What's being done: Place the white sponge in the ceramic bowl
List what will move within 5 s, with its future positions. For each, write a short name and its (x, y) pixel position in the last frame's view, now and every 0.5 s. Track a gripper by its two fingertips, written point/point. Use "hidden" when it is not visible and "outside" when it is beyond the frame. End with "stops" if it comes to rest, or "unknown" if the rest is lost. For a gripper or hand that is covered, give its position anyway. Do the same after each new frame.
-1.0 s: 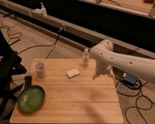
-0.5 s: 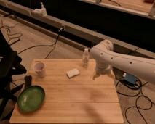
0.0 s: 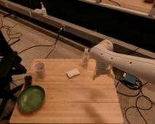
robot's right gripper: (97, 79)/(115, 79) (97, 79)/(115, 79) (97, 79)/(115, 79) (97, 78)/(115, 78) (87, 78)/(104, 79) (74, 71)/(89, 75) (73, 70)/(88, 74) (72, 68)/(87, 73) (68, 66)/(81, 72) (68, 66)/(81, 73) (70, 68)/(82, 74)

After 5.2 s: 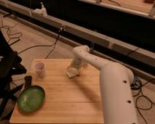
white sponge: (73, 73) (73, 73) (70, 71) (64, 73) (49, 82) (31, 93) (28, 95) (28, 96) (28, 96) (28, 96) (26, 96)
robot's right gripper: (70, 70)/(80, 75) (74, 72)/(76, 73) (72, 69)/(73, 70) (67, 70)/(68, 70) (53, 79)/(54, 79) (33, 89)/(34, 89) (23, 96)/(31, 94) (23, 96)/(31, 94) (24, 95)/(32, 94) (24, 94)/(36, 92) (21, 94)/(38, 91)

